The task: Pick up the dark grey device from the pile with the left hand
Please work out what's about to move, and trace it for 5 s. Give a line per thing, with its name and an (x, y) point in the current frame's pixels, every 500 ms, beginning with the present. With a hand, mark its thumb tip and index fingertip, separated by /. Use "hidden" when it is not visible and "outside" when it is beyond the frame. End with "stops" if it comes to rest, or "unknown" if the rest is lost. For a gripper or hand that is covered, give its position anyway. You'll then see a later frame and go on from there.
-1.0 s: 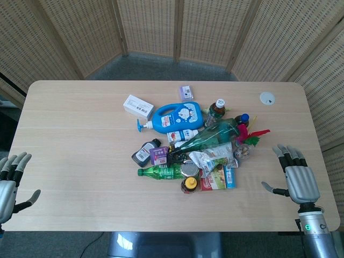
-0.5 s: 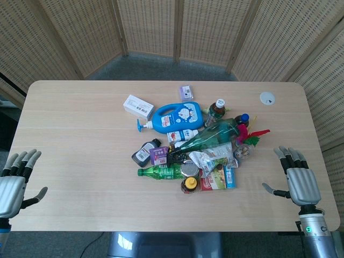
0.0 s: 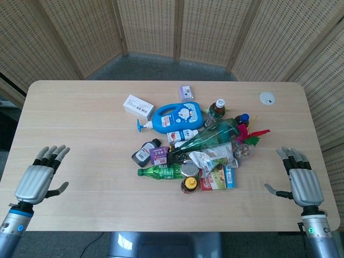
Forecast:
dark grey bottle with white label: (146, 152) (146, 152) (146, 152) (146, 152) (144, 148) (141, 143) (140, 142) (140, 142) (140, 142) (141, 145) (139, 147)
left robot hand: (67, 183)/(69, 148) (100, 182)/(111, 152) (118, 187)/(132, 160) (131, 190)/(147, 164) (131, 186)/(146, 161) (115, 175)/(125, 148) (118, 168)/(126, 139) (128, 162)/(135, 134) (136, 160)/(142, 133) (140, 160)/(145, 136) (139, 158)/(143, 136)
right robot hand: (265, 184)/(277, 149) (275, 185)/(290, 151) (278, 185)/(294, 150) (282, 185)/(299, 150) (285, 186)/(303, 151) (284, 186)/(301, 151) (287, 187)/(305, 153) (290, 188)/(310, 154) (292, 189)/(313, 155) (295, 190)/(316, 156) (295, 190)/(316, 157)

